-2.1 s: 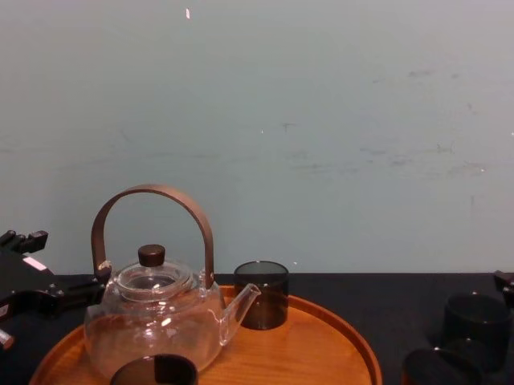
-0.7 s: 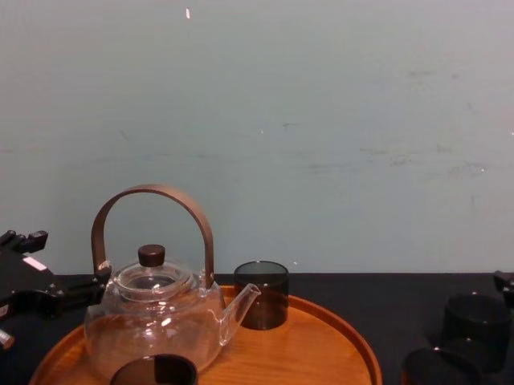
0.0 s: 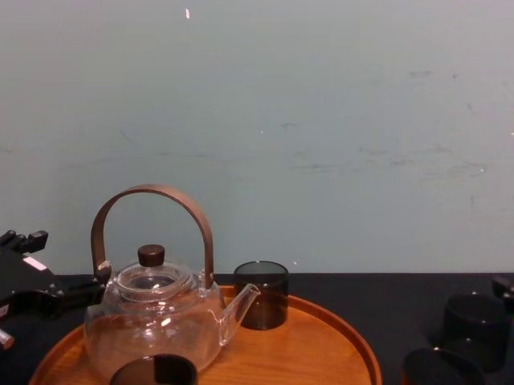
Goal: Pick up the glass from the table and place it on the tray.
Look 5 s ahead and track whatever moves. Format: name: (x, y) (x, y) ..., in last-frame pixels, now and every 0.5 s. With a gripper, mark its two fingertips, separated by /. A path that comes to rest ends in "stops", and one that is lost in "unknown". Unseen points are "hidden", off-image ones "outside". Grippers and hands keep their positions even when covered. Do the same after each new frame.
right gripper: (496, 284)/(512, 254) (479, 308)/(512, 273) (467, 330)/(512, 290) (446, 348)/(510, 306) (443, 367)/(505, 326) (439, 381)/(501, 344) (435, 383)/(498, 359) (430, 383)/(493, 364) (425, 383)/(488, 366) (417, 383)/(478, 368) (412, 383)/(463, 365)

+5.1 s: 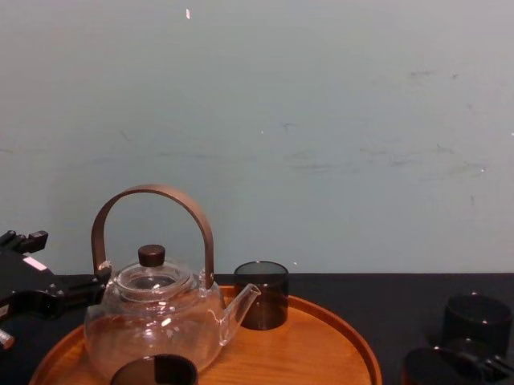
smoked glass cup: (442, 379) (441, 378) (440, 378) (440, 378) (435, 377) (406, 370) (363, 360) (323, 353) (273, 351) (250, 360) (243, 370)
right gripper: (411, 383)/(459, 365) (410, 383)/(457, 365) (408, 383)/(455, 364) (408, 383)/(455, 364) (402, 383)/(450, 361) (371, 382)/(420, 345) (328, 368)/(378, 327) (290, 360)/(339, 317) (239, 360)/(290, 313) (215, 372)/(266, 323) (209, 383)/(260, 338)

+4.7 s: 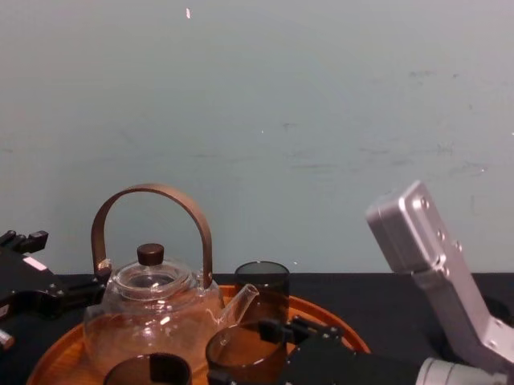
smoked glass cup: (246, 366) (242, 373) (242, 377) (243, 379) (242, 380) (240, 380) stops
right gripper: (211, 379)/(262, 330) (207, 383)/(258, 343) (208, 383)/(258, 353) (208, 383)/(259, 360) (207, 383)/(259, 372) (202, 383)/(267, 369) (199, 383)/(275, 358) (198, 383)/(272, 348) (219, 383)/(291, 343) (294, 378)/(359, 335) (381, 370)/(436, 326)

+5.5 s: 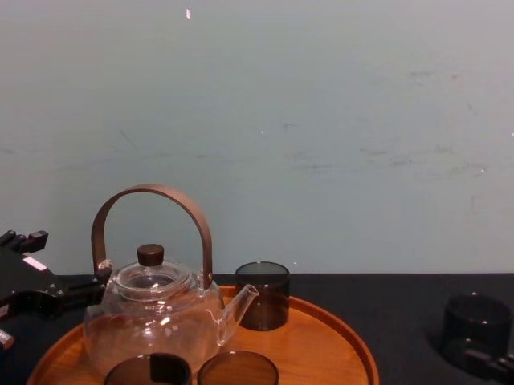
smoked glass cup: (476, 332) (476, 332) (476, 332) (476, 332) (476, 332) (475, 332) (474, 332) (474, 332) (474, 332) (473, 332) (467, 326)
right gripper: (467, 361)/(512, 317) (474, 356)/(512, 314) (480, 349)/(512, 309) (485, 338)/(512, 300) (481, 336)/(512, 300) (466, 333)/(504, 304) (451, 331)/(496, 307) (443, 328)/(491, 310) (444, 327)/(489, 311) (443, 327)/(488, 311) (438, 321)/(482, 305)

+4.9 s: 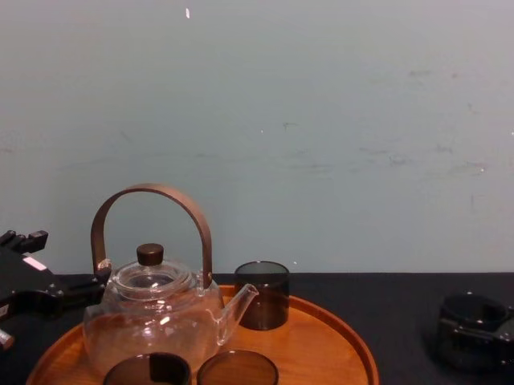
smoked glass cup: (471, 332) (450, 302) (384, 290) (325, 288) (292, 308) (284, 326) (284, 331) (283, 335) stops
right gripper: (442, 326)/(487, 311) (421, 298)/(464, 281) (356, 288)/(397, 267) (297, 286)/(337, 263) (264, 309)/(302, 282) (257, 327)/(294, 300) (256, 332)/(294, 306) (256, 336)/(295, 308) (257, 333)/(299, 303) (270, 318)/(314, 285) (305, 299)/(350, 264)

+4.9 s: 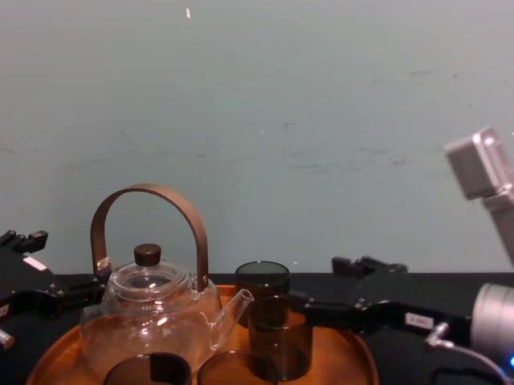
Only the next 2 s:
right gripper: (291, 301)/(336, 265) (361, 291)/(409, 259) (430, 281)/(483, 253) (446, 281)/(499, 254) (455, 282)/(508, 254)

